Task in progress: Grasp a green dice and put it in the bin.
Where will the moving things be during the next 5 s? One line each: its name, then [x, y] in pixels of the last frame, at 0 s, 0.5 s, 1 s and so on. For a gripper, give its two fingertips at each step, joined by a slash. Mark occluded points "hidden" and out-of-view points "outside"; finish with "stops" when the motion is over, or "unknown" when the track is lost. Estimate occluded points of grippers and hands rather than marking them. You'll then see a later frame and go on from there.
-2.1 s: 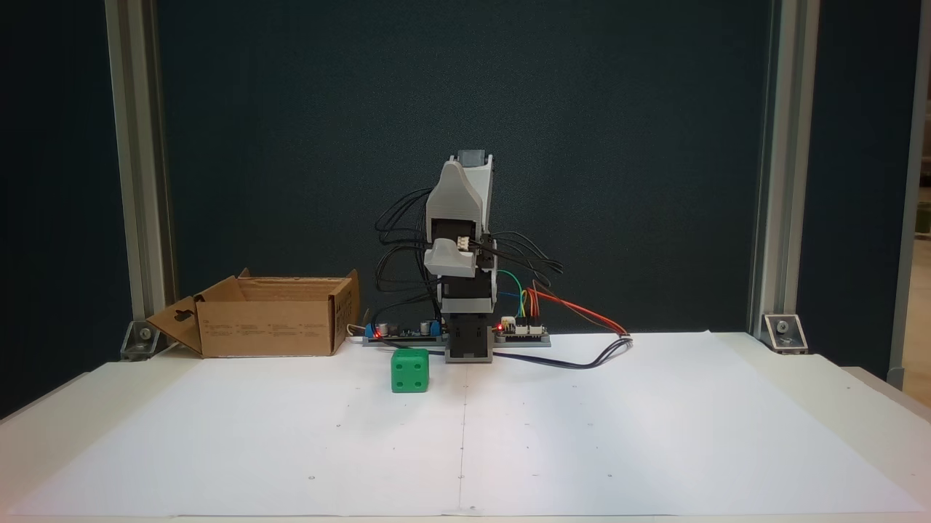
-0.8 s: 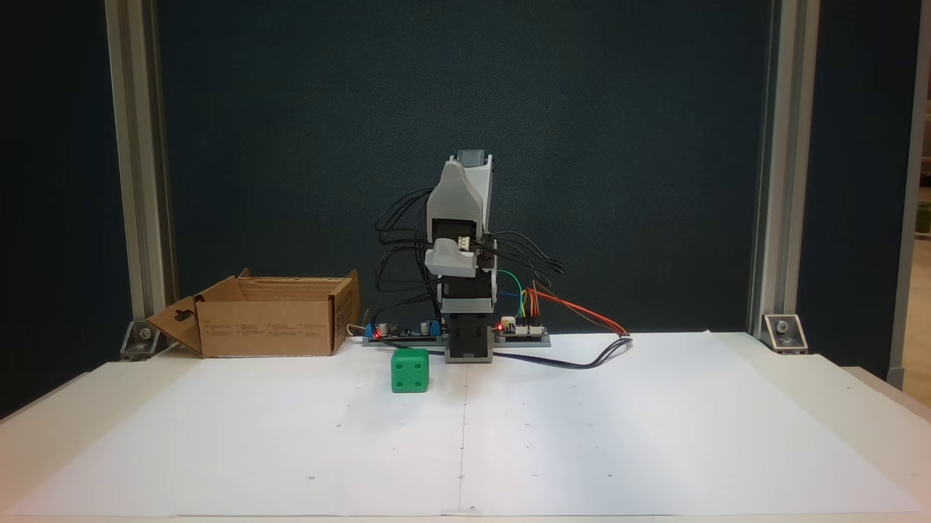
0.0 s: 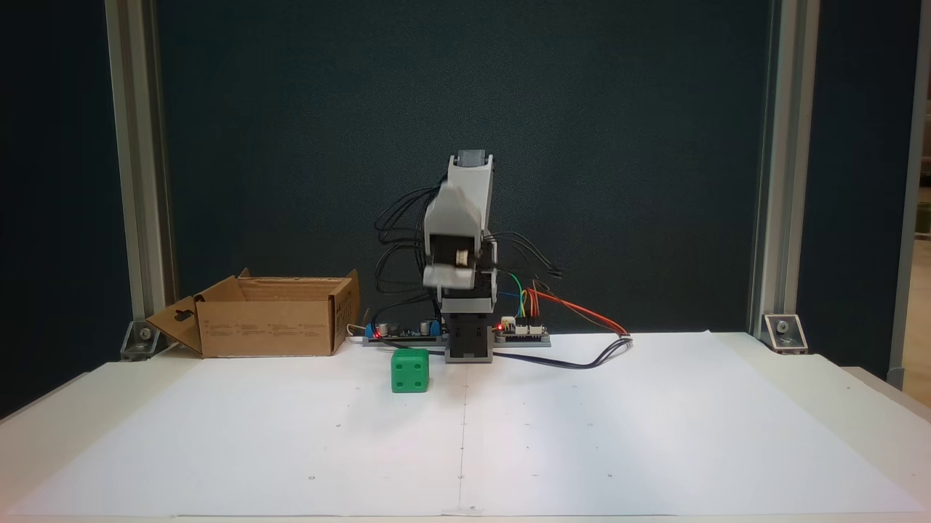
gripper: [457, 176]/[452, 236] [439, 200]/[439, 264] [399, 239]/[415, 278] [397, 281]/[429, 279] [411, 289]/[426, 281] [400, 320]/[414, 304] [410, 350]/[421, 330] [406, 362]/[417, 342] [416, 376]/[422, 354] [408, 384]/[414, 362] [409, 389]/[415, 368]

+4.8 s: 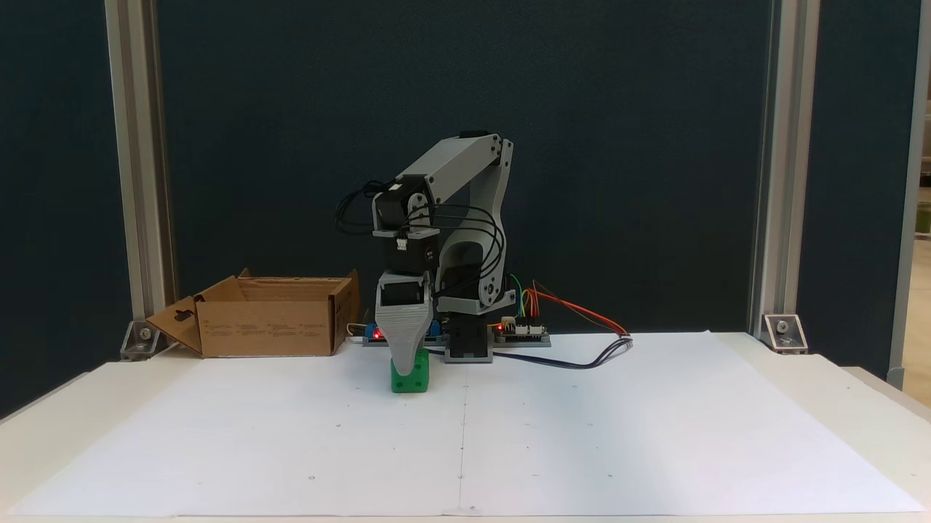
green dice: [410, 370] [410, 370] [410, 370] [410, 370] [410, 370] [410, 370] [411, 368] [383, 290] [337, 230] [289, 257] hidden
gripper: [409, 387]/[415, 365] [410, 392]/[417, 370] [406, 397]/[412, 378] [406, 400]/[413, 381] [404, 401]/[411, 383] [405, 402]/[411, 384] [405, 401]/[408, 394] [347, 298]/[356, 299] [307, 239]/[328, 243] [250, 273]/[273, 277] [221, 260]/[267, 270]

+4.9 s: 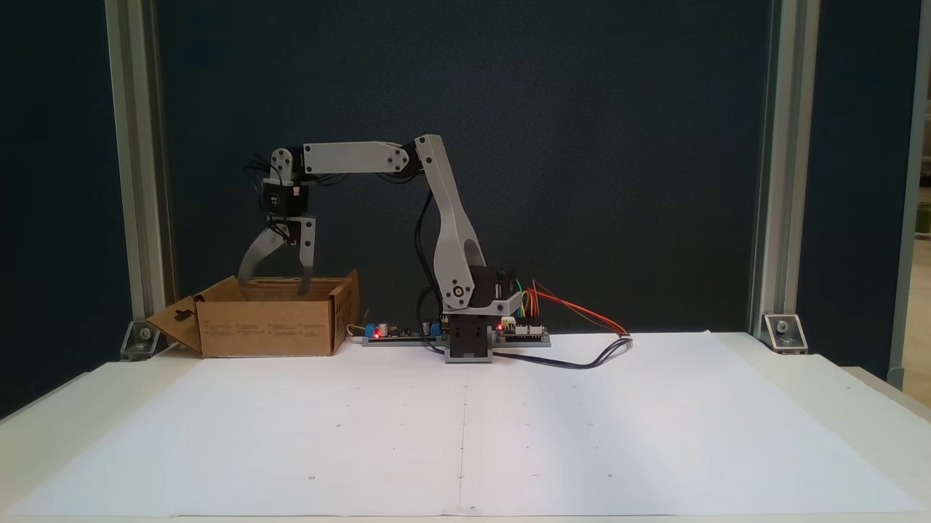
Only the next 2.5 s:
gripper: [233, 281]/[277, 287] [243, 190]/[291, 223] [440, 261]/[444, 297] [446, 259]/[447, 312] [450, 222]/[447, 285] [458, 203]/[454, 264]

